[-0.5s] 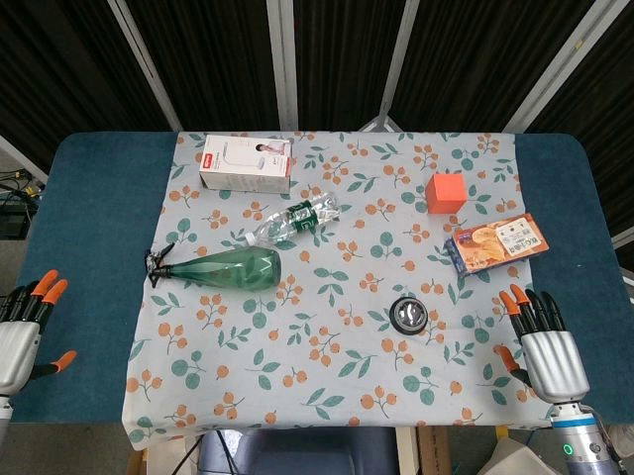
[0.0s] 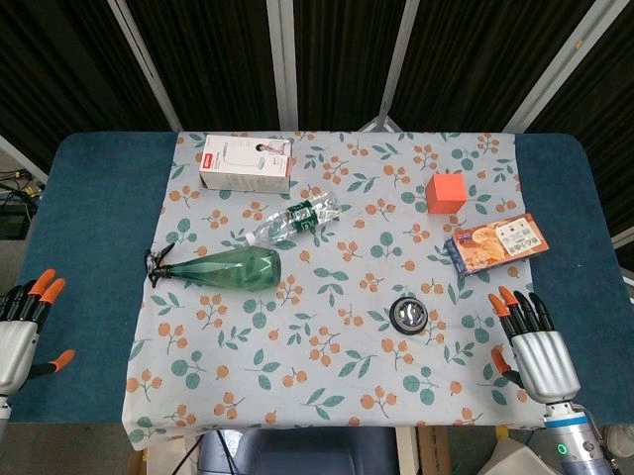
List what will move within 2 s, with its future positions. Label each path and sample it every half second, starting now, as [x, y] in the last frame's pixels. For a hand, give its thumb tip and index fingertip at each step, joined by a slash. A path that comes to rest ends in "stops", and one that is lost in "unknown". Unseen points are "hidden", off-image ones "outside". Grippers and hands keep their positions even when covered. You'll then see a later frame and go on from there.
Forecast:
right robot hand: [494, 349]/[490, 295] [446, 345]/[424, 306] [434, 342]/[413, 305] [433, 351]/[410, 314] [439, 330]/[422, 290]

